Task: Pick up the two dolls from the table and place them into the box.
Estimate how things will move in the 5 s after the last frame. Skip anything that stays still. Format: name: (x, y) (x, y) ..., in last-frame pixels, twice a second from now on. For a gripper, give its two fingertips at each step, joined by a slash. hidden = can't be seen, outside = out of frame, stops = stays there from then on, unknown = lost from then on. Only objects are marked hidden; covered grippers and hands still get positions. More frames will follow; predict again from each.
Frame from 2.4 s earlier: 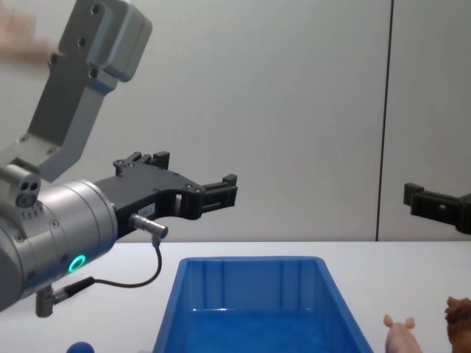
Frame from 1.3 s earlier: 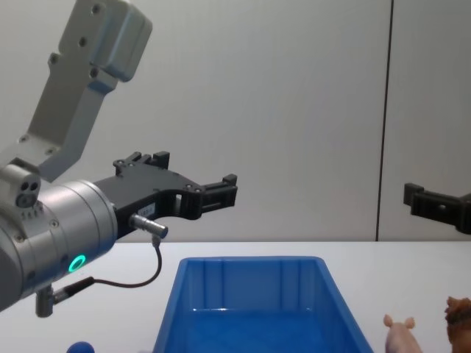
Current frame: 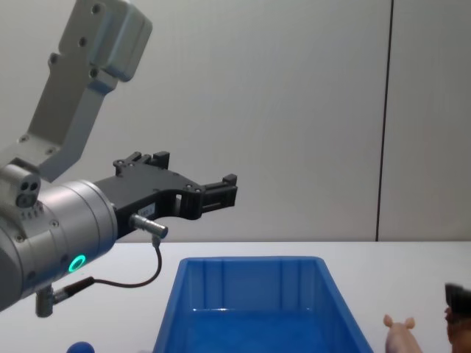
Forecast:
brown toy lion: (461, 328) (461, 328) (459, 324) (447, 292) (395, 243) (307, 295) (264, 341) stops
right gripper: (450, 293)/(470, 279) (450, 347)/(470, 331) (462, 351)/(470, 341) (448, 322)/(464, 314) (392, 273)/(416, 266) (311, 252)/(347, 241) (282, 250)/(338, 234) (325, 259)/(391, 241) (372, 291)/(443, 272) (385, 326)/(453, 313) (383, 352)/(444, 352)

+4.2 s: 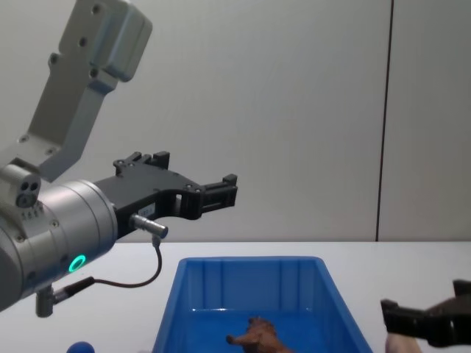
brown toy lion: (261, 341) (261, 341) (261, 341) (261, 341) (256, 341) (244, 341) (232, 341) (225, 341) stops
pink toy pig: (402, 340) (403, 340) (405, 340) (406, 329) (386, 316) (346, 327) (305, 338) (281, 345) stops
left gripper: (163, 159)/(231, 184) (163, 159)/(231, 184) (163, 159)/(231, 184) (163, 159)/(231, 184) (163, 159)/(231, 184) (163, 159)/(231, 184) (163, 159)/(231, 184) (163, 159)/(231, 184) (163, 159)/(231, 184) (130, 178)/(199, 200) (92, 222)/(161, 241)
right gripper: (387, 310)/(459, 289) (384, 337)/(450, 329) (393, 352)/(441, 352) (402, 348)/(431, 344) (378, 328)/(413, 318) (343, 298)/(392, 285) (309, 267)/(371, 252) (322, 244)/(391, 229) (407, 232)/(470, 219) (431, 226)/(470, 215) (438, 224)/(470, 213)

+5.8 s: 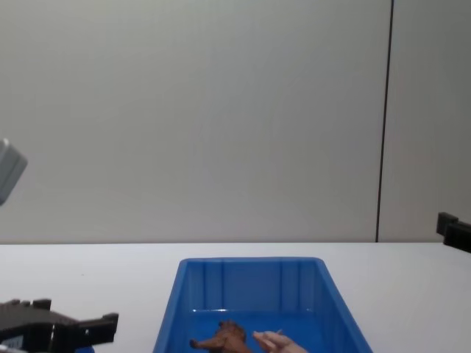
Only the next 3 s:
rounded blue toy: (80, 349) (77, 348) (73, 347) (84, 323) (117, 263) (159, 269) (206, 319)
left gripper: (43, 307)/(112, 323) (51, 318)/(102, 330) (59, 329)/(93, 338) (76, 310)/(99, 315) (107, 245)/(128, 249) (148, 190)/(179, 199) (196, 144)/(243, 159)

